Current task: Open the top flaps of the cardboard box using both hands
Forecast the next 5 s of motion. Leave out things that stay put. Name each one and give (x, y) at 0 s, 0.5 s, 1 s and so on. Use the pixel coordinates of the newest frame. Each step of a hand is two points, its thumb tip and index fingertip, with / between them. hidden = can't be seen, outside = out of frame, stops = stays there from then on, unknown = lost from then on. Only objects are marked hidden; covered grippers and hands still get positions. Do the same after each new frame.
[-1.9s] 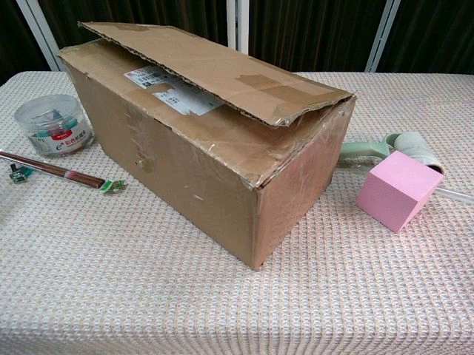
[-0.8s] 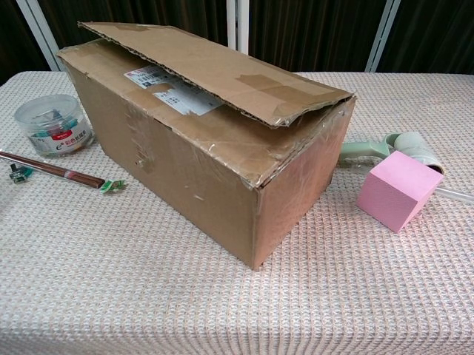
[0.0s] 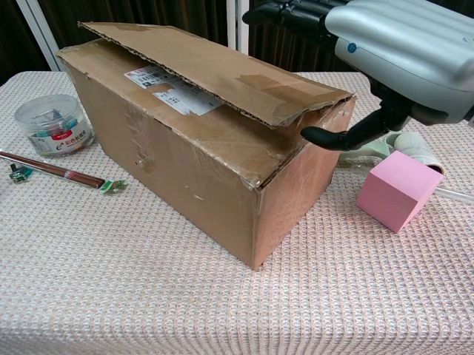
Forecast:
left robot hand: outside outside outside outside outside outside (202, 0)/(200, 32) (206, 6)/(205, 48) (211, 14)/(208, 56) (211, 2)/(208, 37) outside
right robot hand: (302, 133)/(244, 18) (289, 103)/(234, 5) (327, 32)/(284, 0) outside outside outside outside outside outside outside outside

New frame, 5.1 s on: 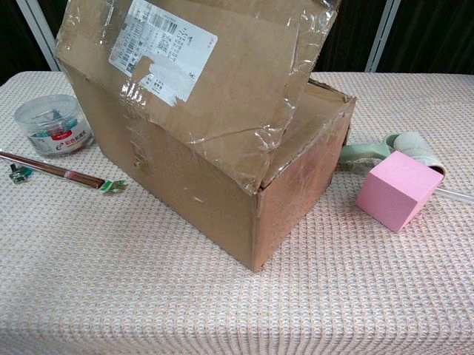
brown cardboard box: (207, 124) (203, 126) (206, 140) (206, 140) (206, 140) (204, 140) (204, 140) (201, 138) (193, 134) (190, 131) (188, 130)
left robot hand: outside outside outside outside (200, 80)/(223, 2) (185, 96)/(229, 13) (186, 99)/(240, 13) (177, 86)/(229, 14) (161, 44)/(208, 2) outside outside

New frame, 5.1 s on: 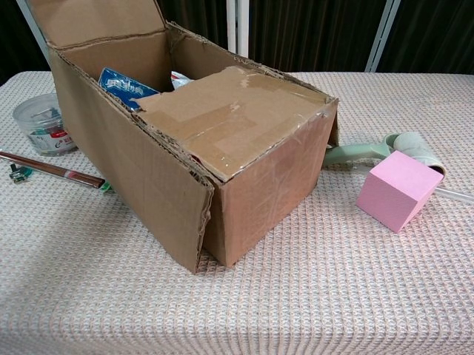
brown cardboard box: (188, 130) (191, 135) (191, 135) (191, 135) (191, 135) (191, 135) (196, 137) (200, 135) (202, 132) (204, 131) (207, 134)
right robot hand: outside outside outside outside (238, 35)/(181, 19) (224, 72)/(183, 74) (223, 63)/(190, 75) outside outside outside outside

